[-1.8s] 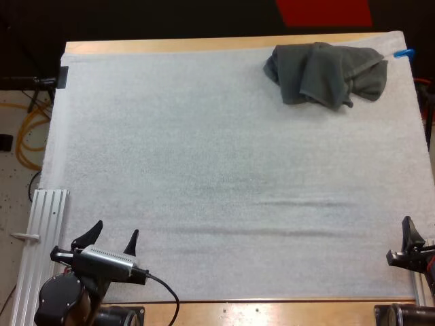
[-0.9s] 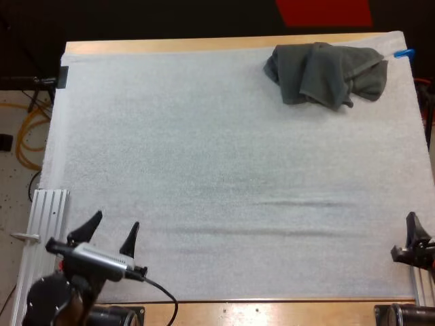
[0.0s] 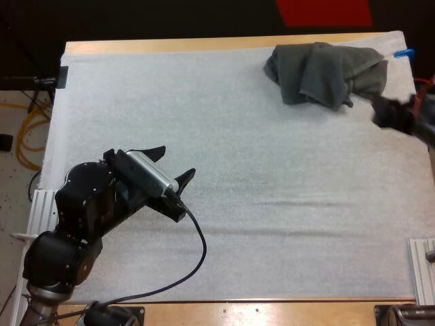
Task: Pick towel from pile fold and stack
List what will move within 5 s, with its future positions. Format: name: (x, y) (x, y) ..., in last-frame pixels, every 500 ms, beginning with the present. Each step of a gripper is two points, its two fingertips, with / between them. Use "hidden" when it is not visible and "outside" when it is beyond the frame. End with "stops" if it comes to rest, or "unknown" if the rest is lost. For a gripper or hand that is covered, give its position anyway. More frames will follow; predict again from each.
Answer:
dark grey towel: (336, 72) (336, 72) (337, 71) (353, 53) (319, 118) (299, 142) (285, 150) (273, 157) stops
robot's left gripper: (166, 151)/(193, 169) (167, 151)/(194, 167) (167, 151)/(194, 167) (167, 144)/(195, 161) (174, 160)/(199, 177) (170, 163)/(195, 181) (170, 163)/(195, 181) (191, 167)/(214, 184) (245, 174)/(267, 195) (259, 181)/(279, 199) (264, 193)/(275, 204)
robot's right gripper: (373, 99)/(410, 87) (338, 80)/(367, 80) (345, 70)/(346, 70) outside (317, 87)/(317, 87) (276, 131)/(277, 131) (330, 129)/(332, 128) (334, 134)/(364, 121) (384, 124)/(418, 120) (393, 120)/(425, 122) (388, 120)/(419, 121)

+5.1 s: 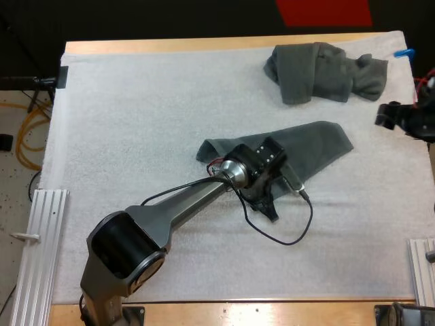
dark grey towel: (273, 157) (272, 162) (264, 168) (264, 168) (264, 168) (263, 169) (262, 198) (264, 239) (249, 219) (248, 211) (249, 205)
robot's left gripper: (264, 194)/(273, 203) (240, 192)/(241, 193) (224, 194)/(225, 195) (224, 195)/(225, 196) (225, 195)/(226, 195) (229, 163)/(230, 164) (211, 179)/(212, 180) (209, 212)/(210, 213) (216, 175)/(217, 176) (208, 154)/(209, 154) (199, 132)/(223, 140)
robot's right gripper: (380, 121)/(411, 121) (356, 147)/(385, 144) (321, 183)/(344, 177) (319, 187)/(336, 184) (326, 181)/(326, 181) (340, 131)/(340, 131) (328, 165)/(328, 165) (330, 202)/(331, 202) (304, 156)/(304, 156) (301, 149)/(301, 149) (283, 119)/(309, 118)

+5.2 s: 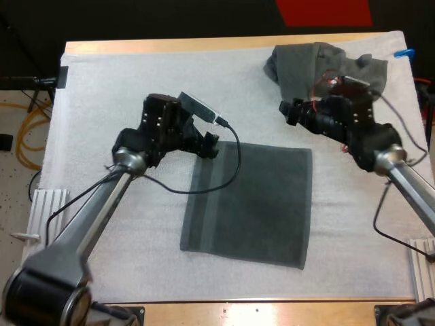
dark grey towel: (249, 202) (249, 202) (249, 202) (249, 202) (249, 202) (250, 202) (252, 203) (256, 207) (256, 208) (257, 213) (257, 207)
robot's left gripper: (195, 119)/(223, 130) (162, 136)/(195, 149) (149, 209)/(180, 216) (148, 215)/(179, 222) (149, 213)/(179, 219) (149, 213)/(179, 219) (175, 235)/(201, 238) (195, 245)/(222, 244) (209, 249)/(225, 247) (205, 260)/(205, 260) (207, 239)/(208, 239)
robot's right gripper: (285, 107)/(314, 102) (328, 147)/(363, 139) (338, 227)/(370, 224) (319, 255)/(344, 258) (293, 258)/(317, 260) (284, 250)/(300, 254) (306, 258)/(307, 258) (311, 259)/(311, 259) (311, 259)/(311, 259) (310, 249)/(311, 249) (308, 234)/(309, 234)

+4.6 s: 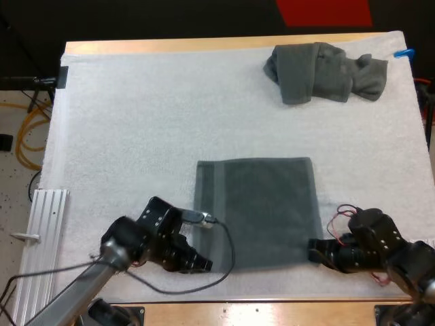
dark grey towel: (257, 214) (257, 205) (258, 196) (258, 191) (258, 190) (258, 190) (258, 190) (257, 190) (266, 189) (281, 189) (292, 188)
robot's left gripper: (203, 263)/(204, 263) (209, 228)/(209, 228) (210, 199)/(210, 199) (207, 191)/(209, 190) (204, 160)/(216, 154) (184, 154)/(207, 154) (157, 188)/(186, 190) (157, 193)/(186, 194) stops
robot's right gripper: (313, 252)/(314, 252) (303, 228)/(304, 228) (313, 195)/(313, 195) (307, 189)/(313, 192) (295, 145)/(314, 147) (307, 137)/(334, 130) (319, 189)/(346, 183) (292, 189)/(314, 186) (318, 184)/(319, 183) (355, 175)/(356, 175) (297, 180)/(298, 180)

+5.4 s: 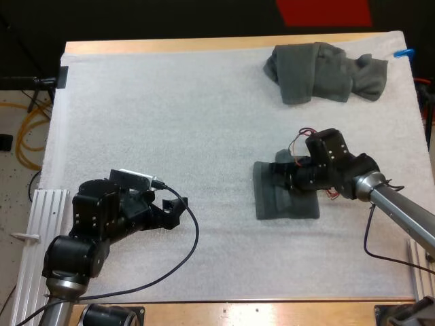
dark grey towel: (286, 187) (286, 188) (286, 188) (286, 188) (287, 189) (256, 184) (209, 180) (132, 178) (115, 178) stops
robot's left gripper: (157, 195)/(186, 196) (163, 194)/(190, 198) (209, 176)/(239, 175) (246, 169)/(279, 164) (267, 193)/(299, 183) (282, 193)/(284, 193) (194, 174)/(195, 174) (103, 172)/(106, 171) (55, 164)/(100, 153) (99, 139)/(149, 138) (110, 161)/(159, 161)
robot's right gripper: (277, 177)/(283, 177) (261, 175)/(283, 169) (307, 179)/(337, 165) (344, 206)/(380, 193) (347, 206)/(385, 193) (342, 210)/(378, 195) (318, 217)/(346, 198) (316, 218)/(343, 200) (316, 218)/(343, 200) (313, 207)/(341, 189) (349, 177)/(383, 166)

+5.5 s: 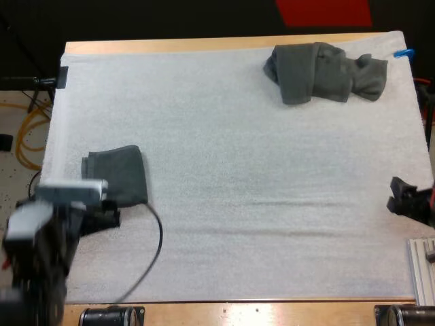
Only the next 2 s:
robot's left gripper: (49, 192)/(108, 183) (42, 263)/(104, 255) (49, 261)/(110, 255) (77, 237)/(130, 236) (78, 234)/(131, 233)
robot's right gripper: (394, 185)/outside (407, 223)/outside (403, 222)/outside (395, 231)/outside (394, 231)/outside

